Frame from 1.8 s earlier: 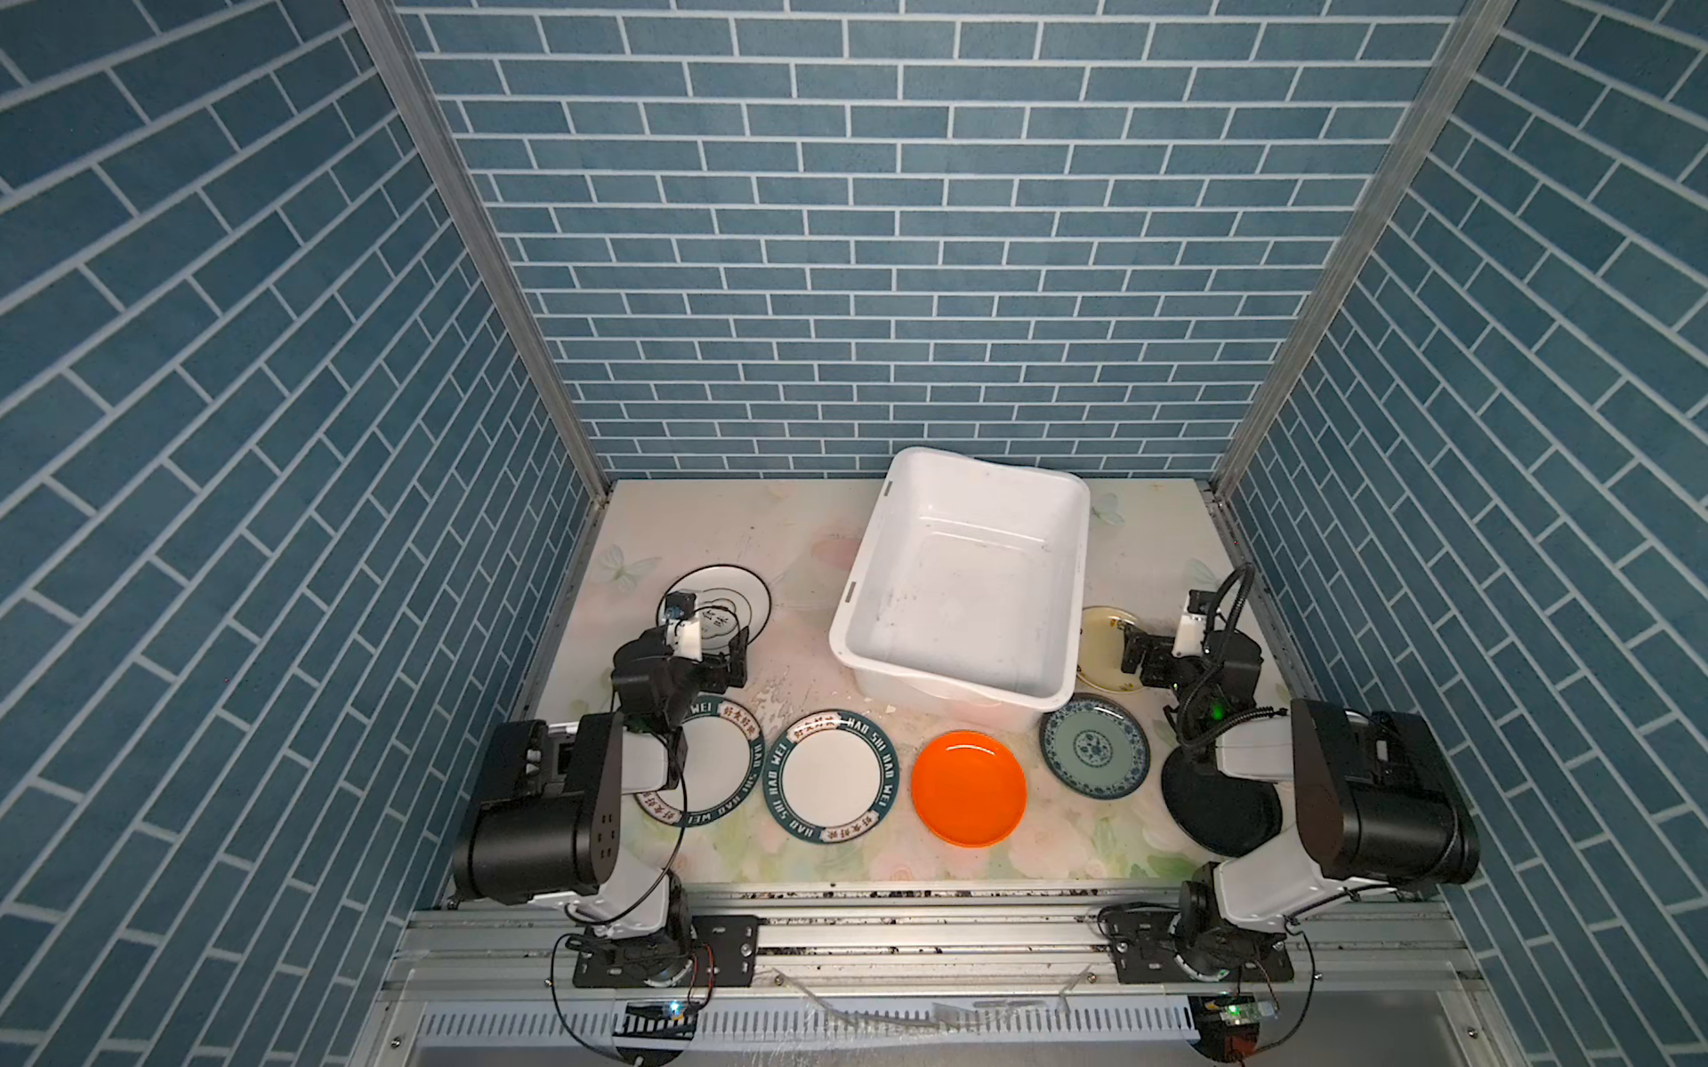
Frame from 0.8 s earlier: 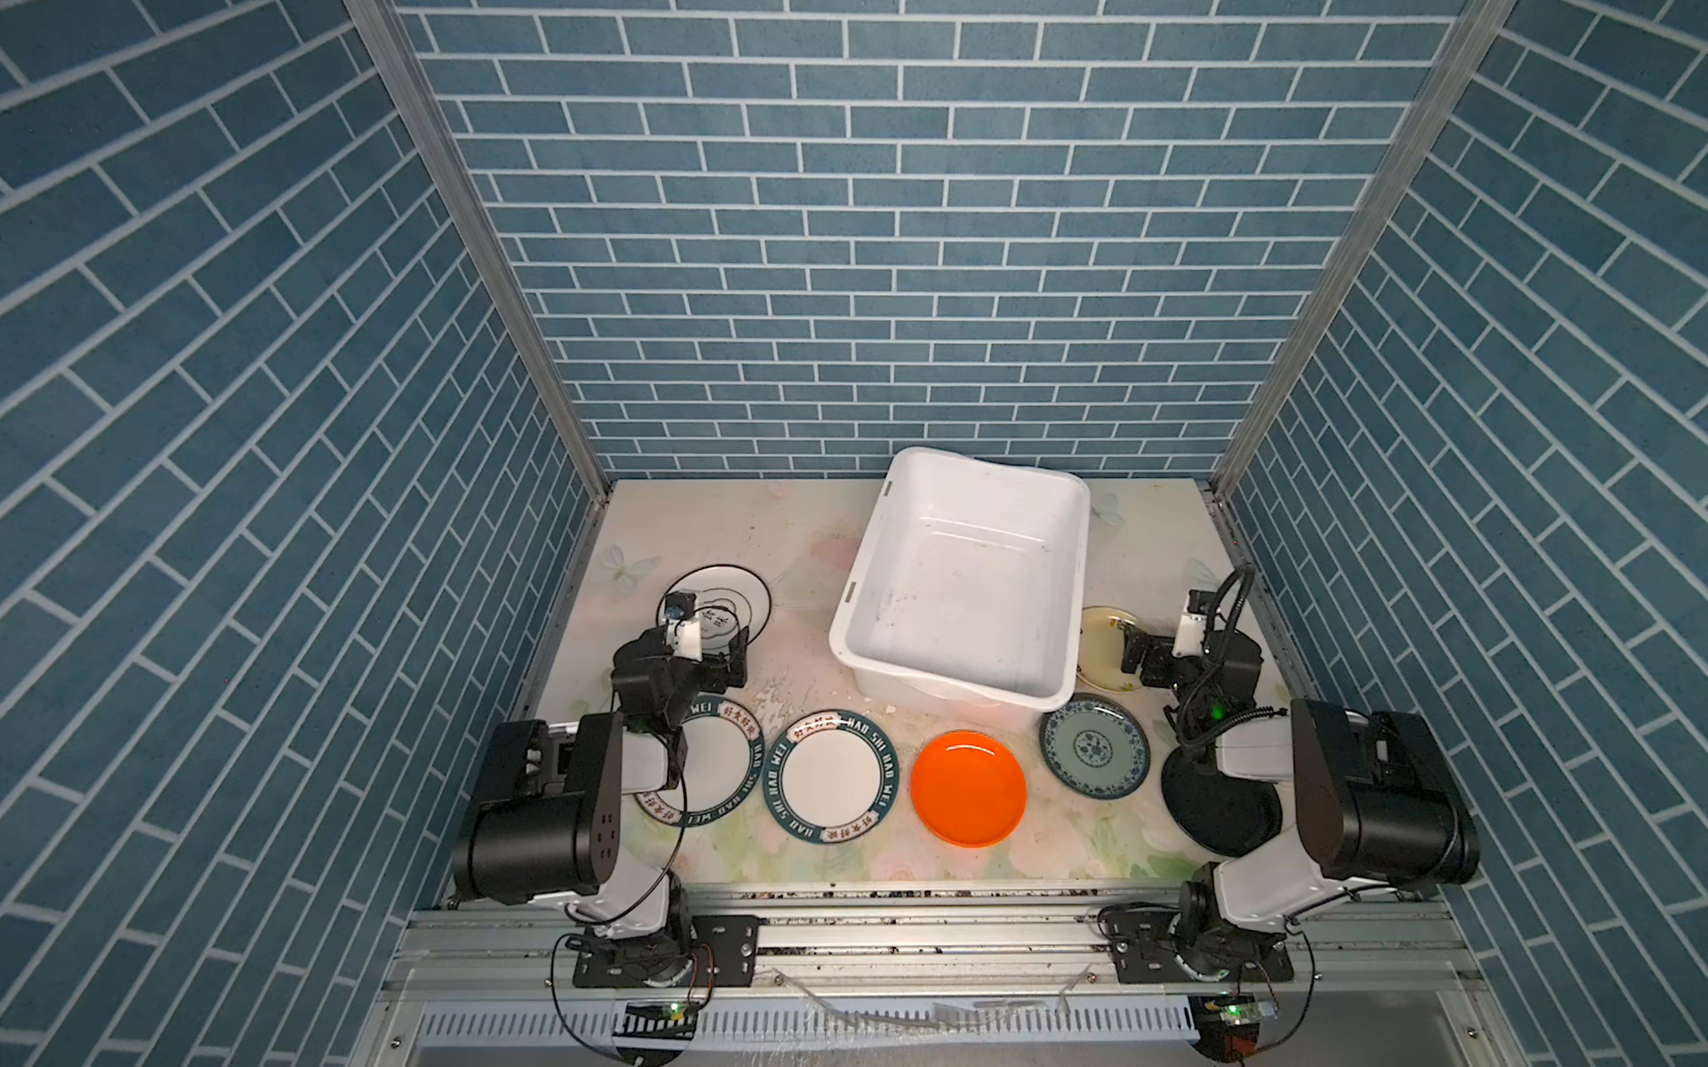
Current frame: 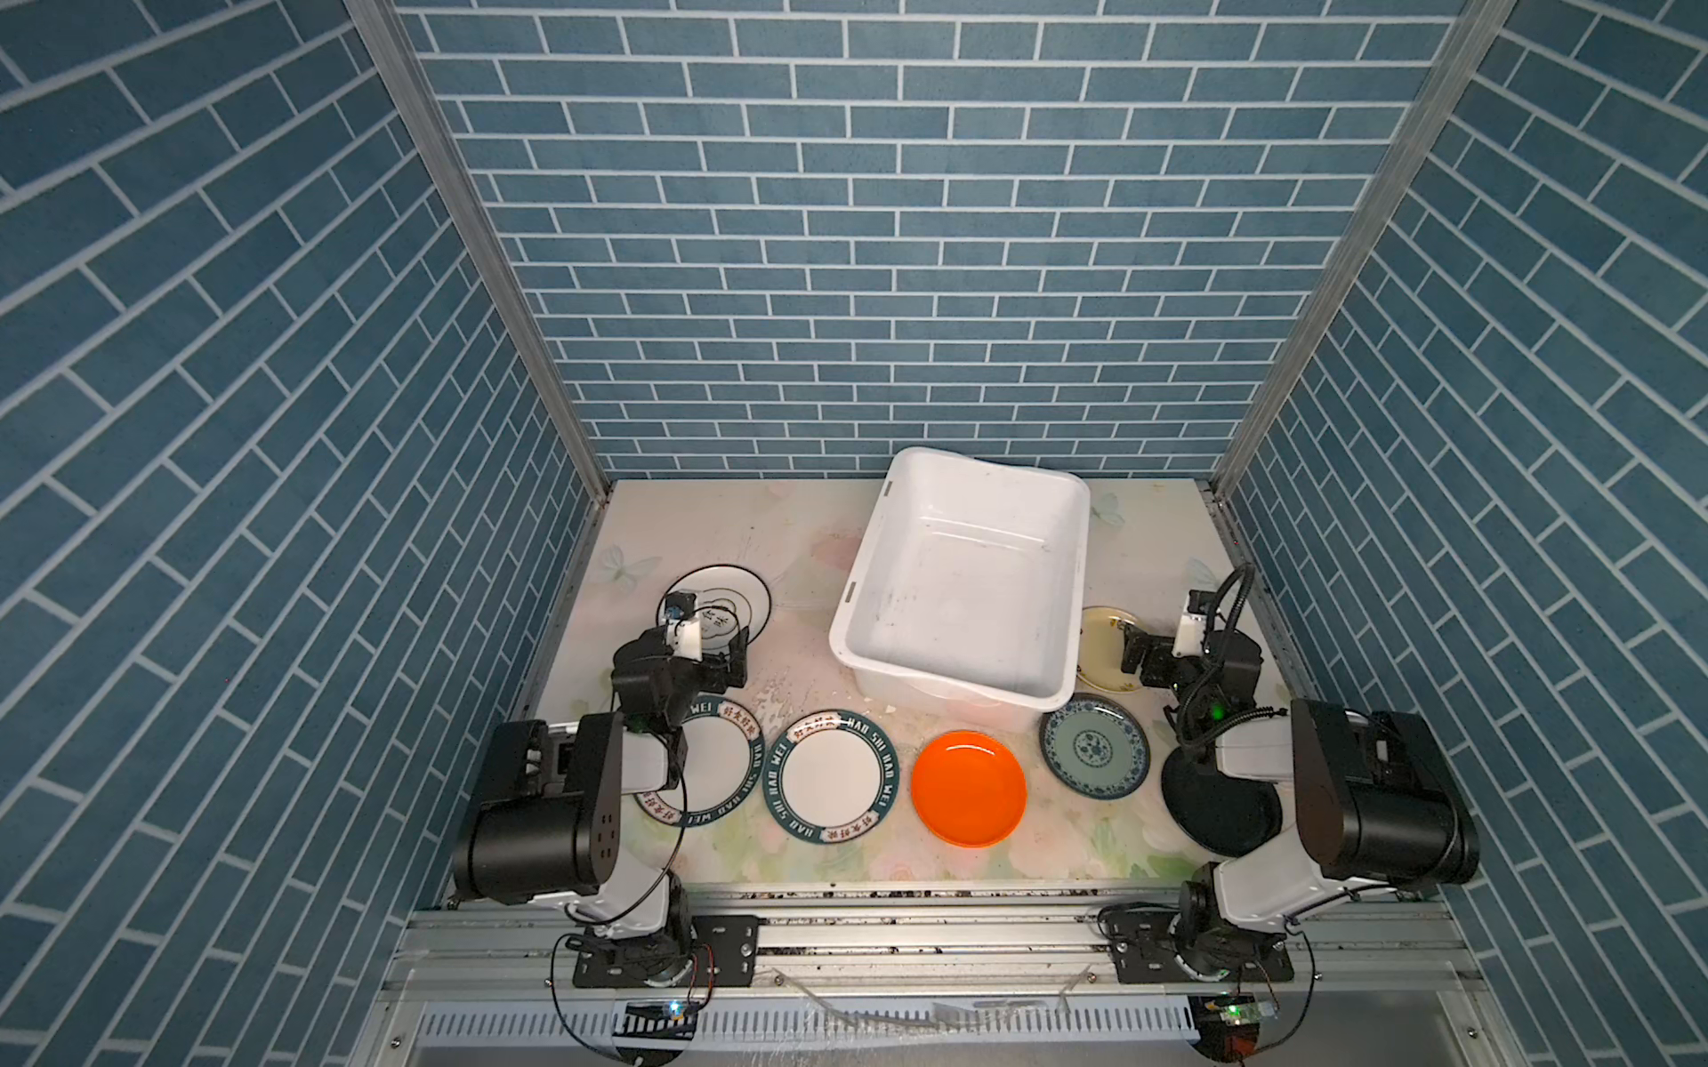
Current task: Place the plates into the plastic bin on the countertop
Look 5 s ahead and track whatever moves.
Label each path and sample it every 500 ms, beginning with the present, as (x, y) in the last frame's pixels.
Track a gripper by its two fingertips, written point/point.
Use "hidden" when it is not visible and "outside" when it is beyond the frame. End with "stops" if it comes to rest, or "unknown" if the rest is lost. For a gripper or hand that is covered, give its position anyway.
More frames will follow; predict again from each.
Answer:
robot's left gripper: (684, 623)/(746, 631) (690, 621)/(752, 631) (678, 603)/(745, 618) (660, 588)/(730, 607) (665, 556)/(736, 572) (717, 566)/(781, 590) (758, 589)/(813, 626) (765, 596)/(818, 637) stops
robot's right gripper: (1129, 628)/(1189, 635) (1129, 628)/(1189, 635) (1140, 628)/(1203, 637) (1162, 629)/(1227, 644) (1176, 589)/(1234, 619) (1139, 653)/(1170, 684) (1144, 673)/(1167, 705) (1141, 681)/(1154, 705) (1141, 667)/(1150, 684) stops

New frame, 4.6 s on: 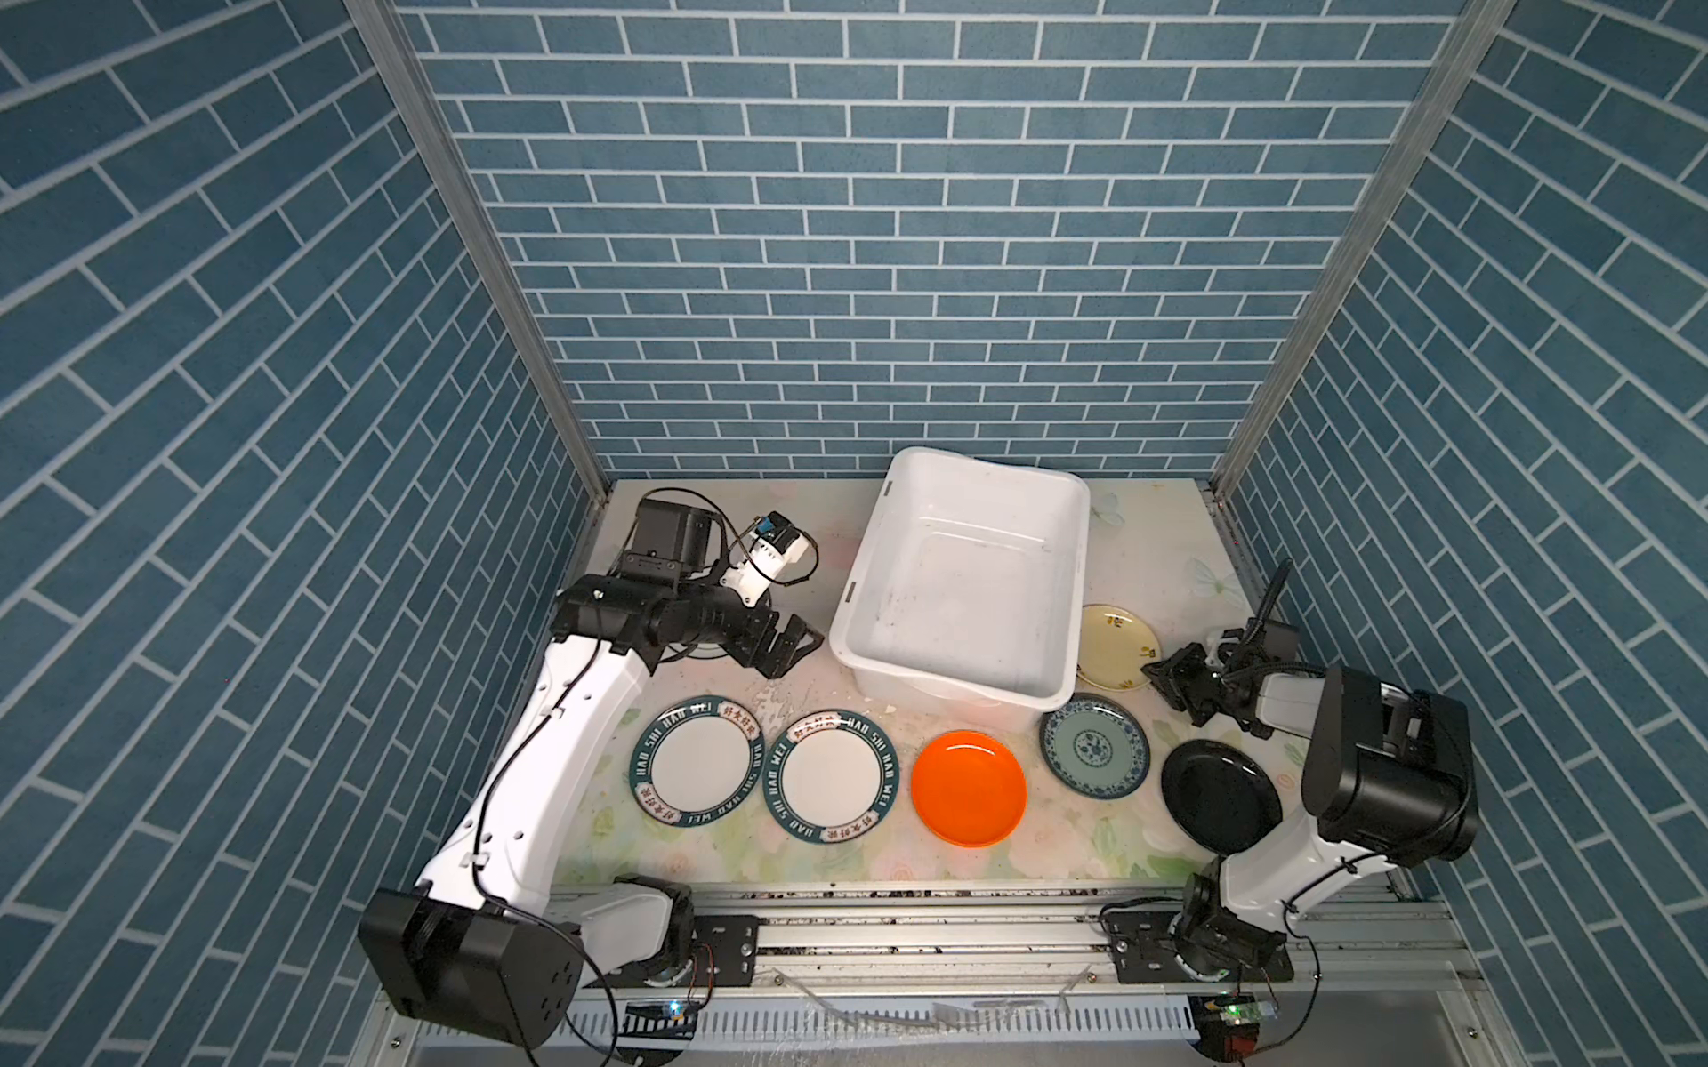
yellow plate: (1115, 646) (1121, 643) (1148, 623) (1165, 596) (1169, 558) (1084, 532) (998, 507) (960, 534) (948, 546) stops
robot's left gripper: (769, 599)/(820, 641) (769, 600)/(820, 641) (769, 598)/(820, 640) (767, 592)/(819, 636) (768, 545)/(822, 590) (753, 501)/(812, 544) (736, 505)/(798, 546) (745, 509)/(806, 548) (756, 505)/(816, 542) stops
robot's right gripper: (1145, 670)/(1148, 676) (1150, 673)/(1151, 675) (1191, 649)/(1192, 651) (1210, 636)/(1211, 638) (1211, 592)/(1213, 593) (1119, 515)/(1121, 516) (1042, 519)/(1044, 520) (994, 540)/(996, 541) (986, 551)/(987, 553) stops

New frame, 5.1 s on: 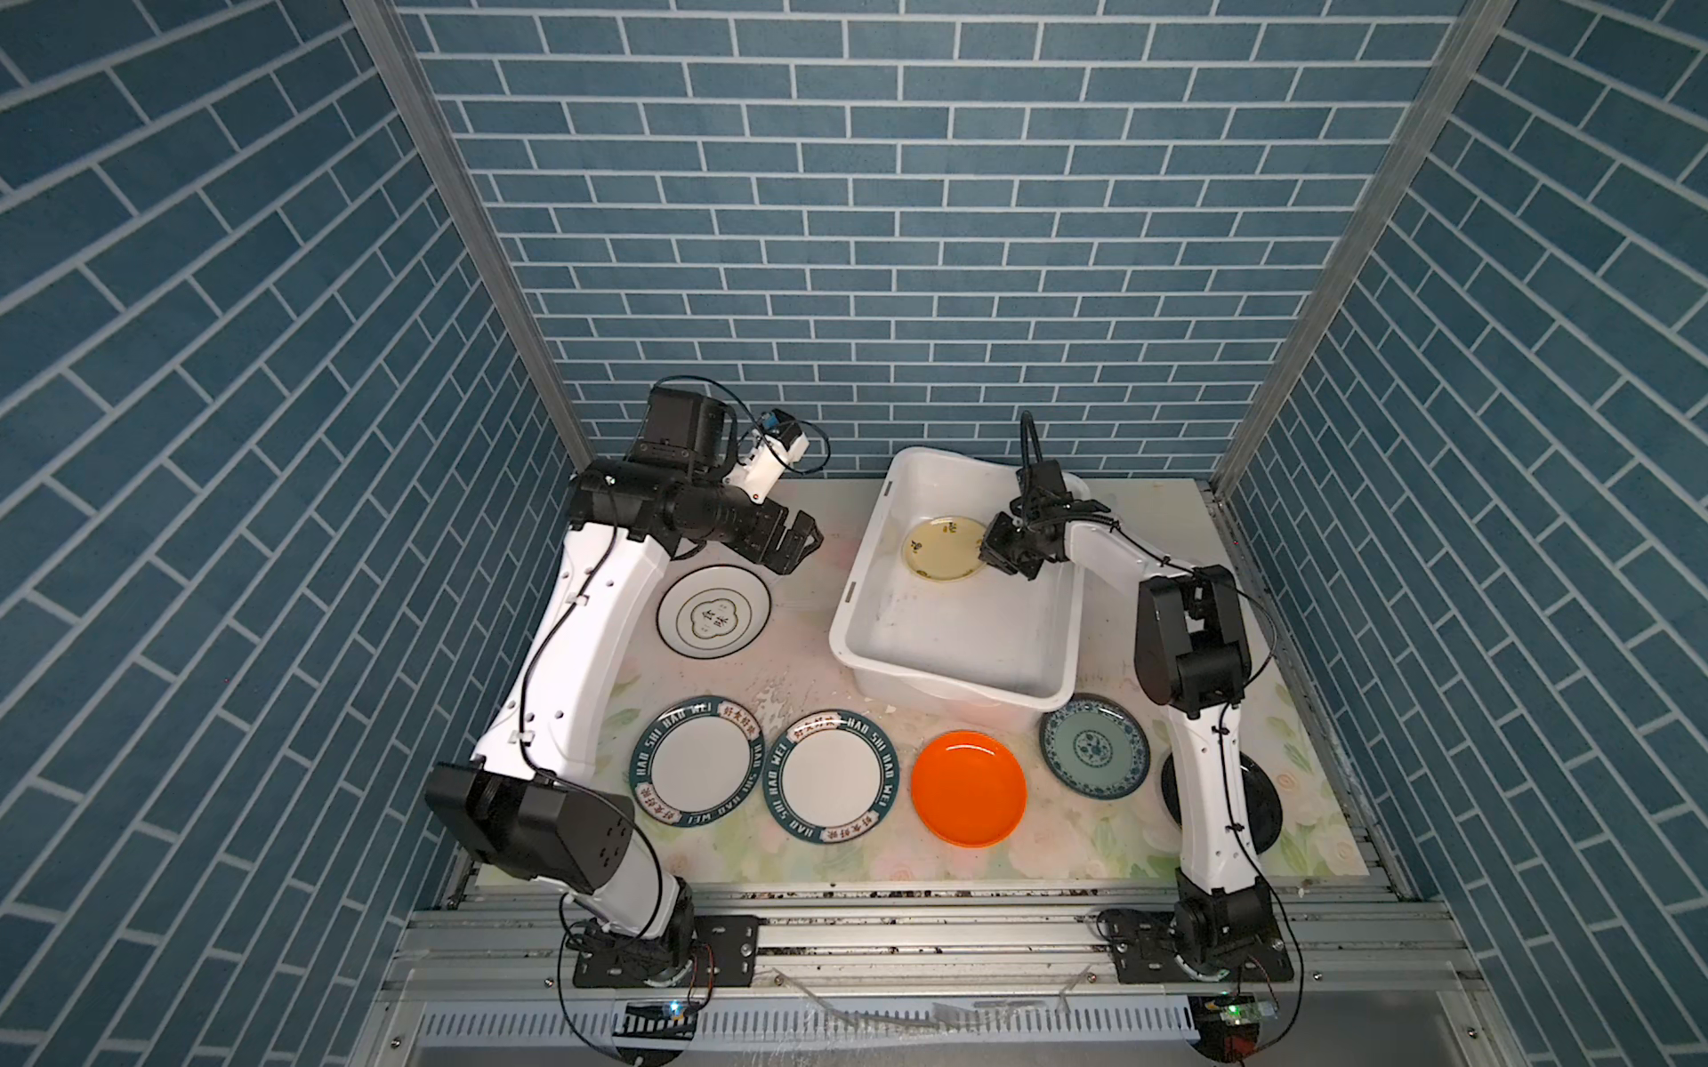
robot's right gripper: (979, 555)/(984, 558) (978, 556)/(987, 562) (982, 556)/(993, 564) (994, 500)/(1007, 508) (1072, 572)/(1088, 580) (1125, 715)/(1144, 733) (1117, 779)/(1142, 806) (1110, 800)/(1133, 826) (1104, 782)/(1122, 805) (1117, 788)/(1125, 800) (1122, 787)/(1127, 796)

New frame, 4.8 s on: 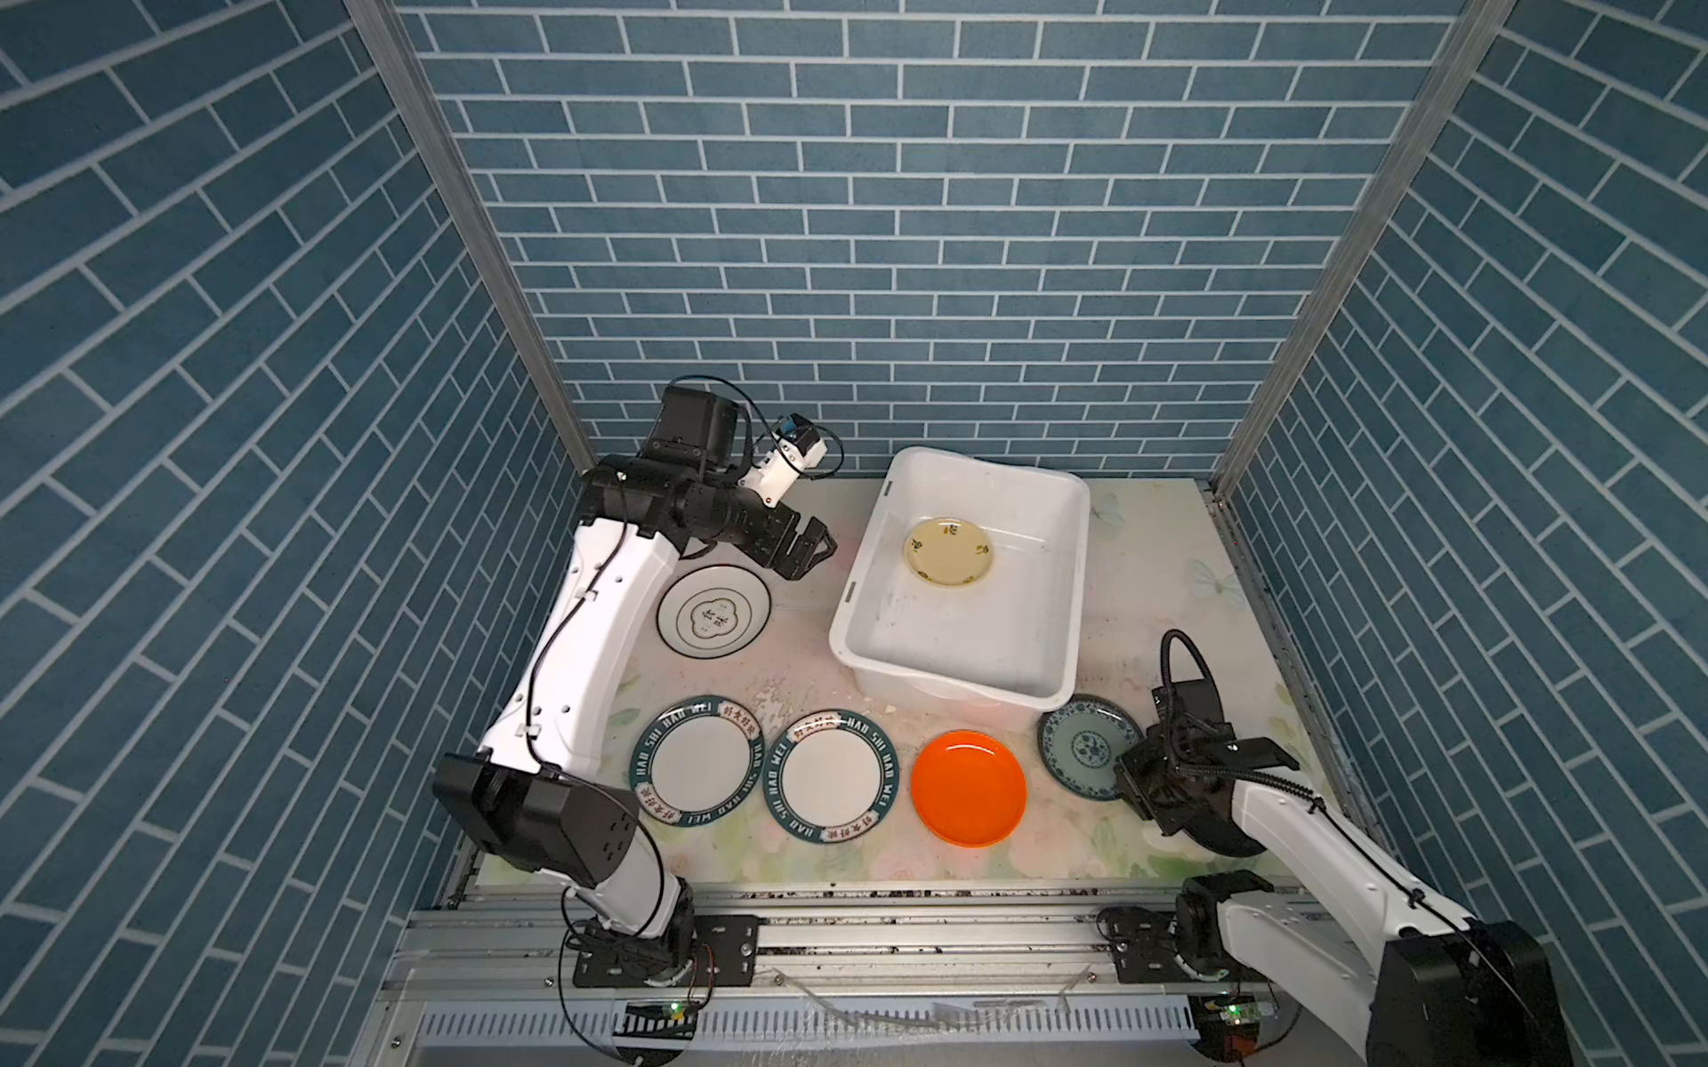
teal patterned plate: (1092, 747) (1094, 739) (1108, 733) (1123, 723) (1139, 703) (1158, 687) (1177, 651) (1183, 606) (1169, 553) (1100, 491) (998, 496)
robot's right gripper: (1120, 787)/(1126, 797) (1126, 780)/(1129, 785) (1136, 765)/(1138, 768) (1162, 753)/(1163, 756) (1181, 732)/(1182, 734) (1199, 722)/(1201, 724) (1225, 684)/(1226, 686) (1233, 634)/(1235, 636) (1220, 582)/(1222, 584) (1146, 510)/(1148, 511) (1039, 506)/(1041, 507)

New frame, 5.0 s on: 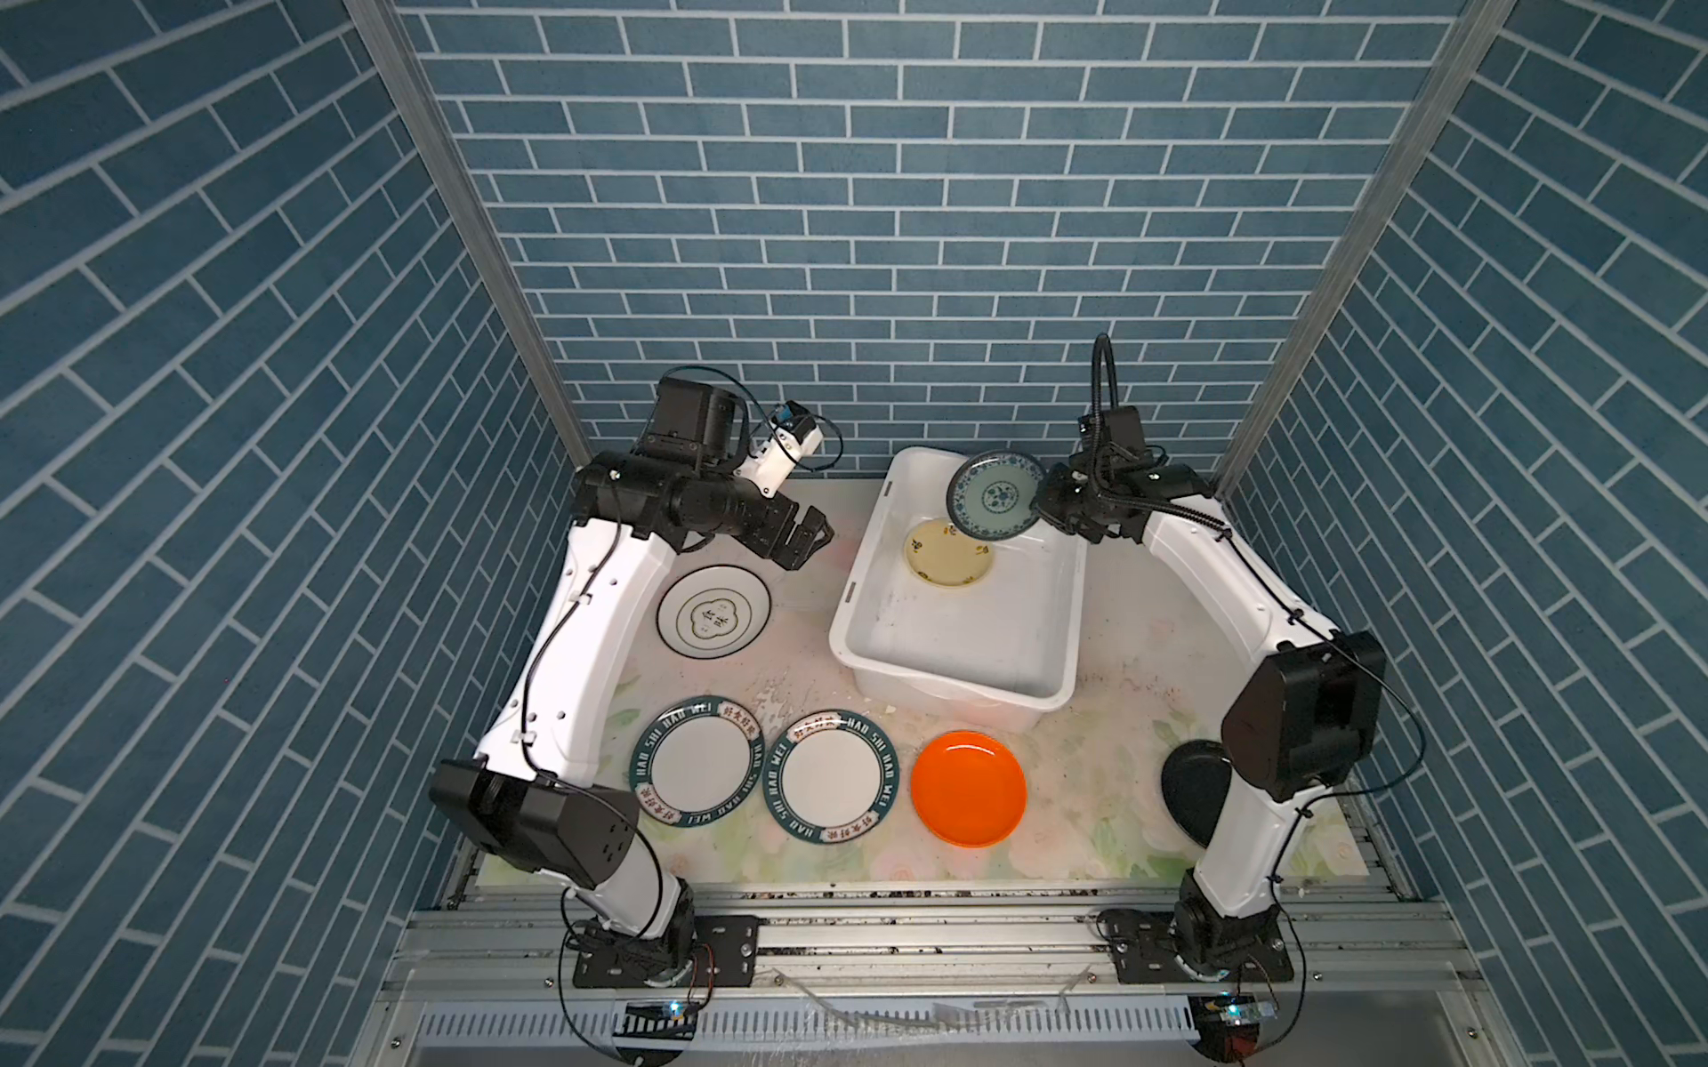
teal patterned plate: (998, 496) (965, 518) (952, 529) (948, 543) stops
robot's right gripper: (1039, 506)/(1041, 507) (999, 531)/(1001, 532) (988, 540)/(990, 541) (980, 552)/(982, 553) (980, 553)/(981, 555) (982, 553)/(983, 554) (983, 556)/(984, 557) (984, 560)/(986, 562) (981, 563)/(986, 568) (981, 565)/(989, 573) (987, 522)/(999, 532)

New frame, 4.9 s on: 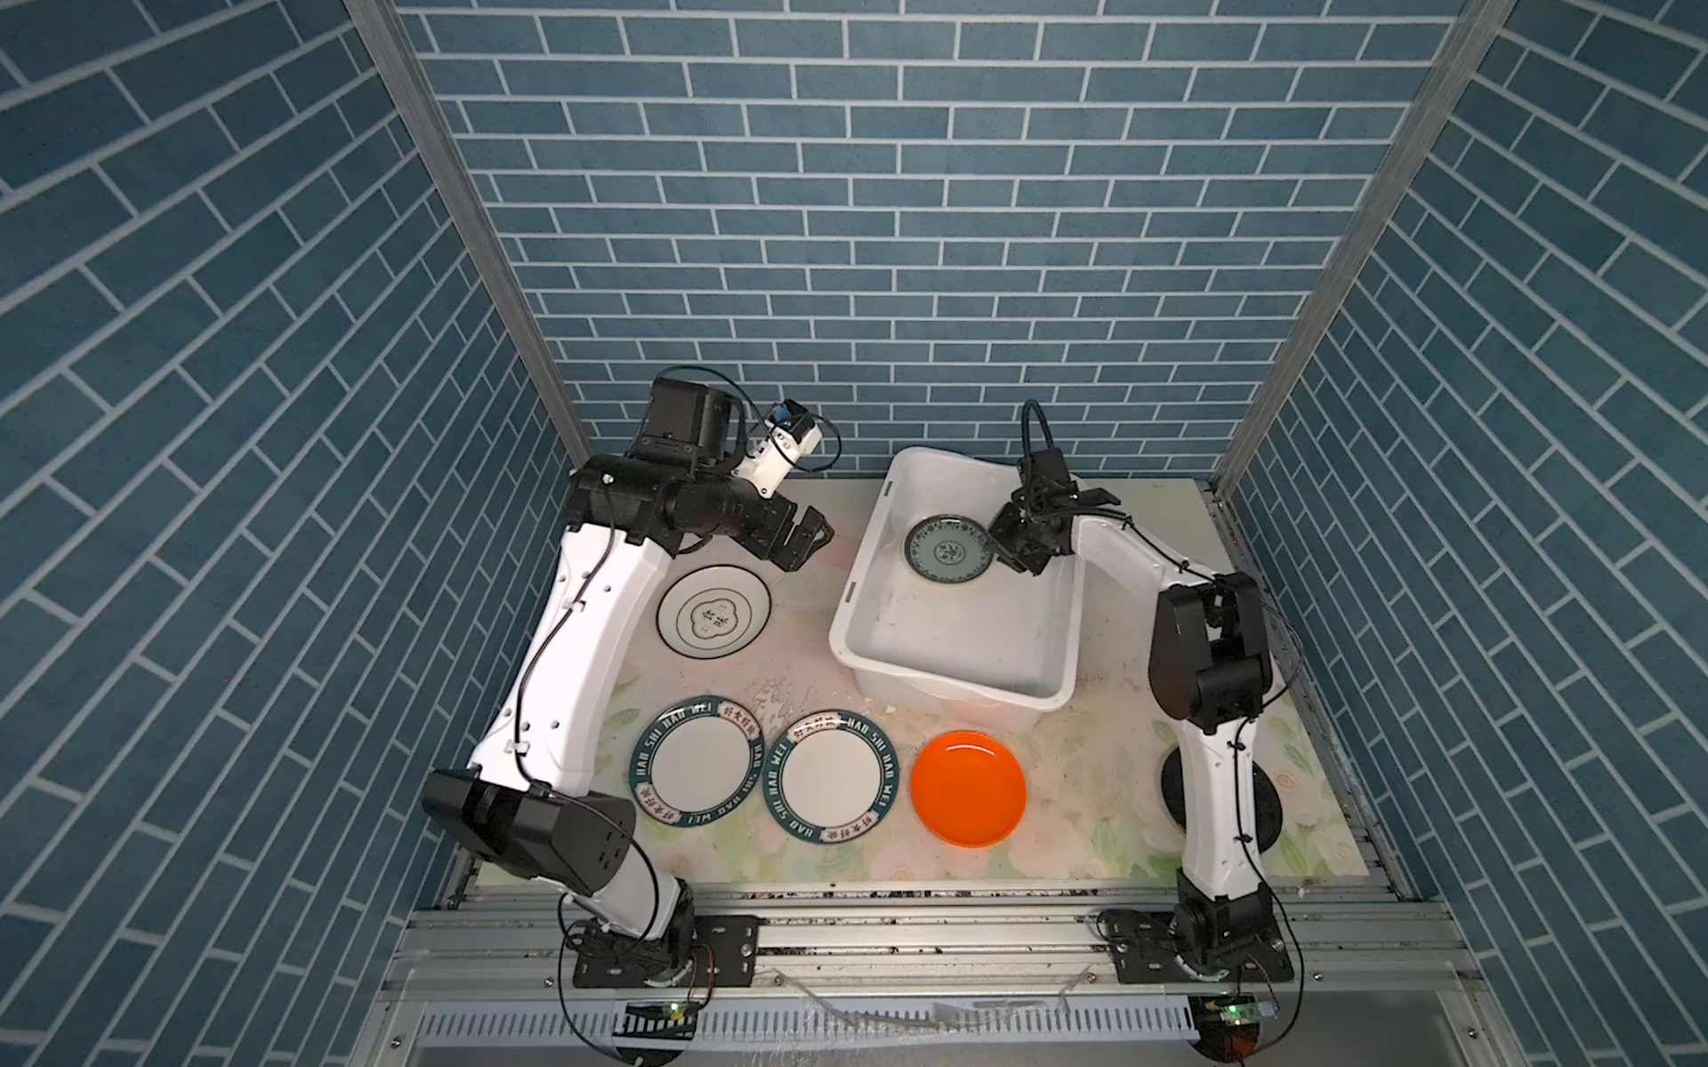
black plate: (1220, 798) (1220, 798) (1220, 798) (1220, 798) (1220, 798) (1217, 791) (1201, 778) (1188, 767) (1182, 758) stops
robot's right gripper: (985, 545)/(997, 555) (1018, 500)/(1034, 511) (1153, 614)/(1177, 634) (1185, 728)/(1209, 761) (1170, 731)/(1191, 765) (1160, 730)/(1179, 762) (1155, 715)/(1173, 746) (1149, 697)/(1166, 727) (1148, 679)/(1164, 709) (1149, 662)/(1166, 691) (1210, 685)/(1235, 729)

